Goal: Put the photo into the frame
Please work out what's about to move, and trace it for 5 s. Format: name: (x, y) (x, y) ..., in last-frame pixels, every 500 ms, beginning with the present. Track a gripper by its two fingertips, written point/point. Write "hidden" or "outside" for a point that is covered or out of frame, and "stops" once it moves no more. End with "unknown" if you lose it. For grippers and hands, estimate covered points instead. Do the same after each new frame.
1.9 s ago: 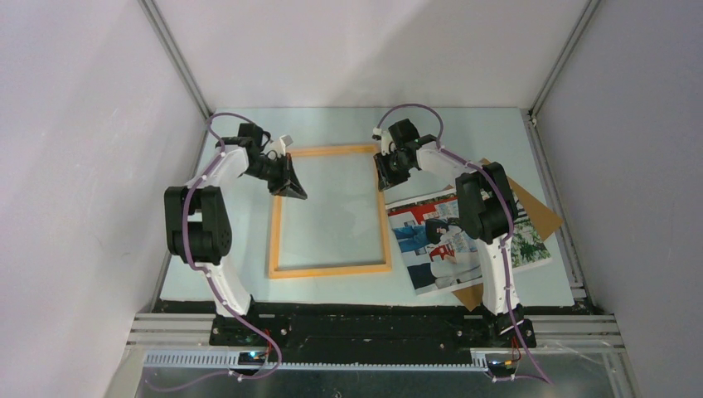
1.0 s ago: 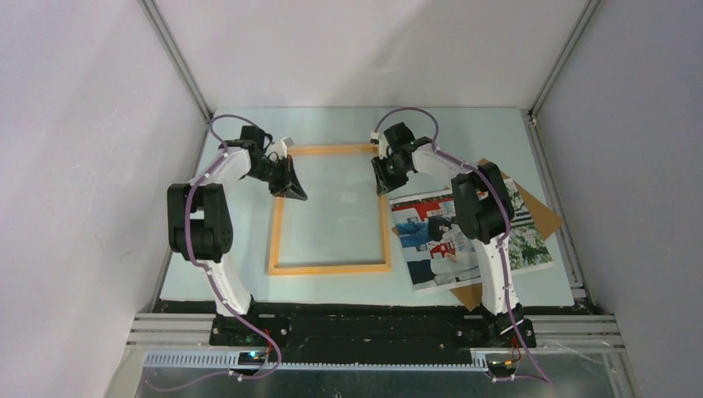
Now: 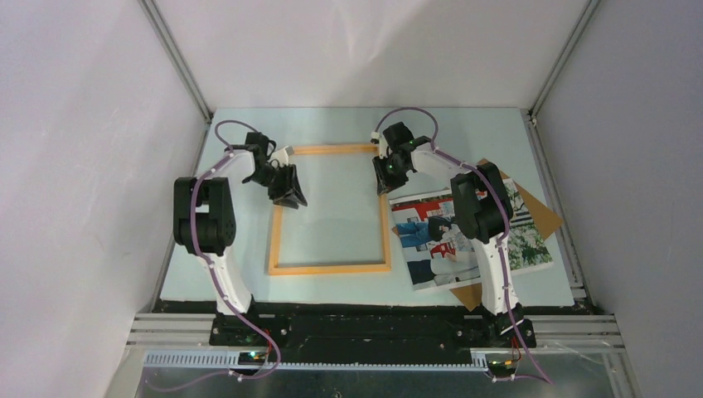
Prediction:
robot's left gripper: (299, 207)/(307, 204) (293, 210)/(309, 205) (286, 211)/(309, 205) (279, 208)/(304, 203) (274, 207)/(300, 203) (268, 201)/(293, 199) (272, 201)/(291, 200) (271, 201)/(285, 201) (265, 202)/(279, 201) (275, 206)/(281, 205) (276, 203)/(282, 202)
robot's right gripper: (379, 194)/(385, 192) (379, 194)/(384, 192) (378, 194)/(382, 192) (378, 194)/(382, 192) (378, 194)/(382, 192) (376, 194)/(383, 192) (373, 199)/(383, 195) (374, 204)/(384, 200) (373, 202)/(387, 196) (391, 188)/(410, 181) (426, 183)/(449, 179)

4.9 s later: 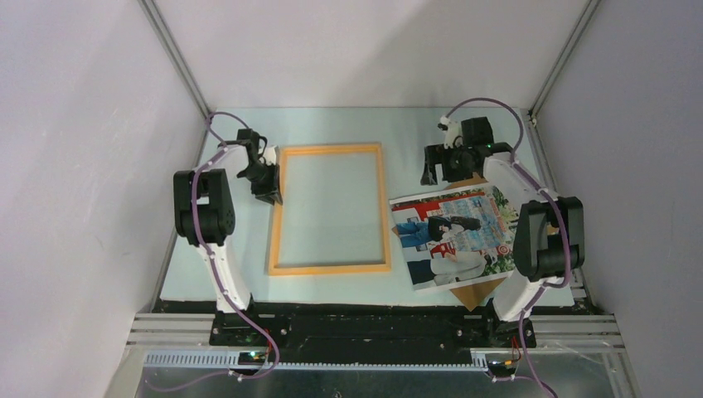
robot's left gripper: (277, 203)/(282, 203) (266, 190)/(286, 188) (291, 177)/(316, 179) (361, 184)/(382, 198) (407, 219)/(424, 236) (413, 229)/(431, 246) (414, 229)/(432, 246) (411, 234)/(429, 251) stops
robot's right gripper: (423, 182)/(446, 178) (477, 194)/(503, 196) (518, 221)/(543, 227) (531, 228)/(556, 235) (533, 235)/(558, 242) (532, 237)/(556, 244) (529, 240)/(553, 247) (526, 240)/(549, 246) (526, 238)/(548, 243) (525, 236)/(543, 239) (526, 243)/(535, 246)

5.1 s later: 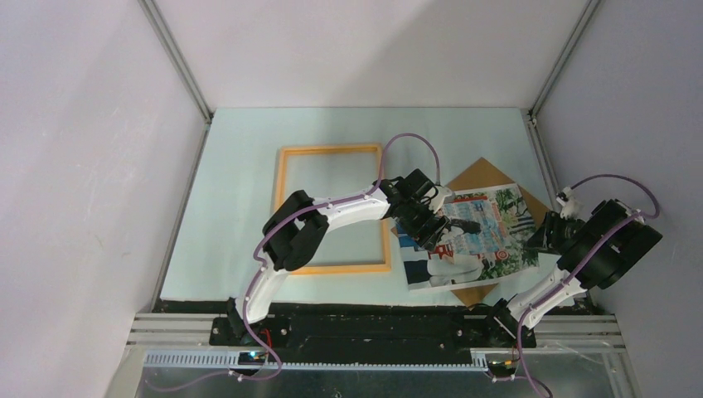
colour photo print: (465, 236) (464, 236) (462, 232) (465, 228) (466, 226) (466, 228) (467, 229) (468, 231) (470, 228) (476, 216) (478, 189)
robot's left gripper: (417, 235)/(434, 251) (417, 235)/(434, 251) (417, 235)/(433, 251) (417, 235)/(433, 251) (417, 235)/(433, 251) (417, 235)/(433, 251) (417, 235)/(433, 251) (417, 235)/(433, 251) (417, 235)/(433, 251) (413, 232)/(431, 251) (400, 181)/(419, 204)
robot's right gripper: (524, 245)/(533, 248) (516, 242)/(523, 246) (507, 230)/(514, 232) (507, 224)/(517, 225) (514, 220)/(526, 220) (517, 228)/(528, 226) (523, 230)/(534, 227) (526, 230)/(537, 227) (524, 228)/(528, 227) (535, 213)/(535, 213) (523, 190)/(523, 190)

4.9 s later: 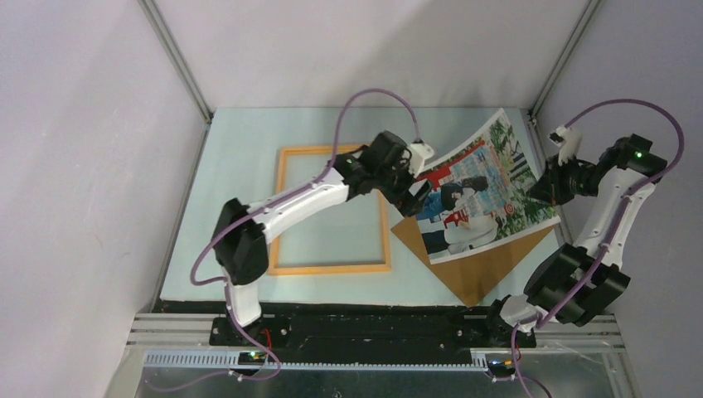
colour photo print: (481, 192) (455, 165) (458, 127) (466, 147) (468, 152) (467, 156) (461, 162) (440, 168) (417, 143) (392, 164) (355, 182)
robot's left gripper: (403, 189)/(422, 211) (383, 149)/(407, 172) (395, 139)/(422, 165) (424, 146)/(447, 178) (435, 154)/(455, 184) (446, 164)/(449, 170) (451, 171)/(451, 171) (432, 154)/(432, 154) (402, 144)/(402, 144) (367, 159)/(367, 159) (331, 168)/(331, 168)
robot's right gripper: (527, 193)/(527, 193) (495, 167)/(495, 167) (492, 128)/(492, 128) (489, 116)/(489, 116) (495, 122)/(495, 122) (499, 128)/(499, 128) (499, 125)/(500, 134) (520, 123)/(524, 142) (544, 129)/(552, 147) (516, 136)/(529, 154) (500, 141)/(519, 156)

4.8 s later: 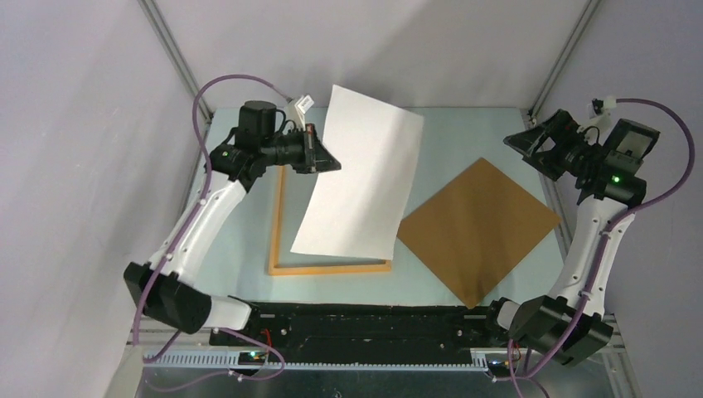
colour photo print: (360, 176) (343, 197) (336, 201) (332, 203) stops
robot's left gripper: (340, 165)/(340, 165) (313, 176)/(313, 176) (303, 185)/(303, 185) (300, 184)/(300, 184) (302, 186)/(302, 186) (301, 188)/(301, 188) (297, 189)/(302, 188) (286, 191)/(303, 186) (270, 182)/(294, 177) (291, 184)/(316, 181) (319, 200)/(341, 199)
robot's right gripper: (506, 139)/(524, 156) (491, 148)/(512, 162) (476, 162)/(500, 171) (465, 186)/(490, 191) (465, 184)/(490, 189) (465, 184)/(489, 189) (464, 184)/(489, 189) (464, 184)/(489, 189) (466, 185)/(492, 189) (469, 194)/(497, 196) (472, 196)/(500, 199)

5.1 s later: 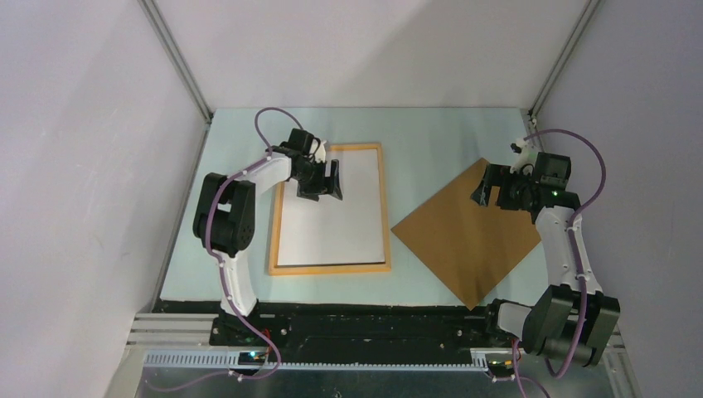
brown backing board: (477, 230) (477, 230) (477, 230) (477, 230) (477, 230) (477, 230) (477, 230) (476, 230) (472, 227) (468, 222) (465, 212)
robot's left gripper: (319, 199)/(341, 198) (319, 199)/(341, 198) (316, 201)/(338, 199) (316, 200)/(338, 198) (315, 185)/(340, 184) (359, 172)/(382, 179) (400, 192)/(422, 201) (405, 202)/(428, 207) (412, 209)/(434, 212) (411, 212)/(433, 213) (411, 215)/(433, 215)
robot's right gripper: (473, 196)/(501, 199) (474, 196)/(502, 199) (475, 196)/(502, 199) (476, 196)/(504, 199) (507, 208)/(536, 217) (522, 237)/(550, 250) (522, 250)/(547, 264) (526, 235)/(549, 247) (522, 223)/(539, 233) (513, 212)/(533, 218) (501, 193)/(526, 194)

